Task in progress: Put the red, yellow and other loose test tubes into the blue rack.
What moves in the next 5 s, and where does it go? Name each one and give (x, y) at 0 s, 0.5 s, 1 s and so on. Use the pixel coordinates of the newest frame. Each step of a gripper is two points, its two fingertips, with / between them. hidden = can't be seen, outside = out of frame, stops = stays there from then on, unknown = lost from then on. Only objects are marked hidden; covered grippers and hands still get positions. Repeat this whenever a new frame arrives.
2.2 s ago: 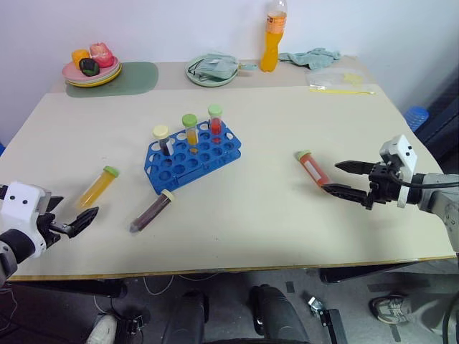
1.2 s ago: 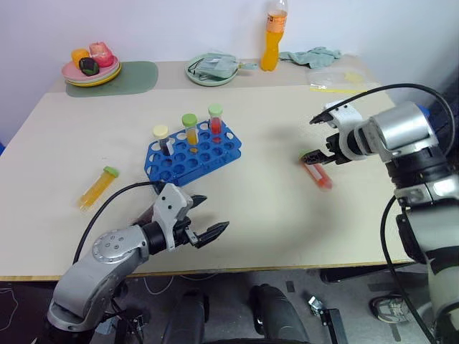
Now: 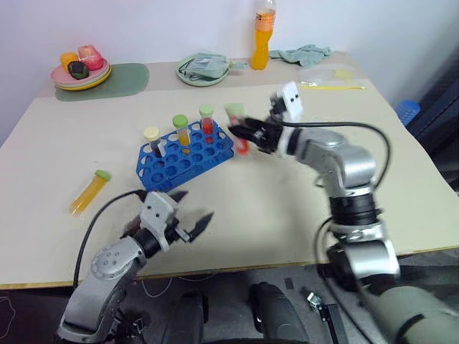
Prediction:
red test tube with green cap: (238, 129) (220, 120) (223, 125) (223, 123) (224, 125) (220, 127) (218, 128) (221, 128) (222, 130) (222, 137) (222, 141)
left gripper: (189, 191)/(214, 212) (169, 165)/(200, 181) (170, 162)/(202, 178) (172, 162)/(204, 179) (173, 163)/(204, 179) (173, 164)/(204, 180) (173, 165)/(204, 181) (173, 165)/(204, 181) (173, 165)/(203, 182) (171, 165)/(202, 182) (144, 165)/(165, 175)
right gripper: (227, 128)/(242, 118) (212, 111)/(229, 109) (215, 116)/(231, 115) (214, 114)/(231, 113) (216, 116)/(232, 115) (212, 119)/(228, 116) (209, 122)/(224, 117) (212, 121)/(227, 117) (213, 122)/(229, 118) (208, 129)/(231, 119) (217, 130)/(244, 114)

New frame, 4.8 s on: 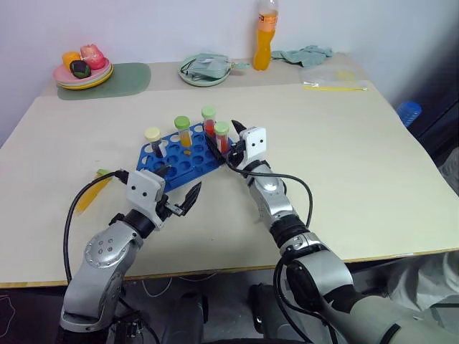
yellow test tube with green cap: (93, 191) (90, 193) (90, 193) (71, 180) (143, 153) (190, 138) (206, 140) (207, 148) (204, 152) (200, 153) (198, 153)
left gripper: (171, 165)/(202, 181) (105, 164)/(111, 166) (98, 178)/(108, 189) (77, 170)/(85, 176) (136, 142)/(158, 153) (183, 126)/(198, 133) (199, 131)/(213, 135) (199, 135)/(219, 142) (145, 113)/(182, 125) (130, 172)/(157, 189) (142, 199)/(164, 222)
right gripper: (204, 133)/(232, 120) (235, 124)/(262, 105) (223, 204)/(233, 171) (224, 205)/(234, 171) (225, 206)/(236, 174) (221, 201)/(234, 171) (221, 199)/(235, 169) (219, 199)/(234, 169) (220, 201)/(232, 170) (222, 200)/(234, 168) (226, 209)/(236, 176)

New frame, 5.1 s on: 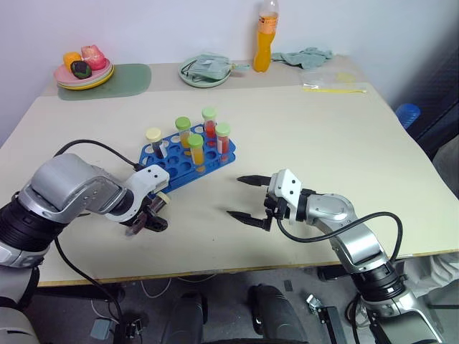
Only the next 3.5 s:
dark test tube with cream cap: (148, 214) (148, 210) (145, 134) (180, 149) (181, 151) (179, 154) (177, 158) (176, 162)
left gripper: (146, 202)/(166, 226) (145, 202)/(158, 214) (134, 131)/(154, 133) (171, 142)/(188, 144) (172, 143)/(188, 146) (168, 147)/(185, 151) (135, 166)/(160, 172) (82, 193)/(120, 202)
right gripper: (227, 211)/(237, 178) (225, 210)/(235, 177) (221, 208)/(231, 175) (220, 206)/(231, 173) (220, 205)/(231, 172) (220, 205)/(231, 172) (248, 195)/(261, 166) (294, 178)/(311, 155)

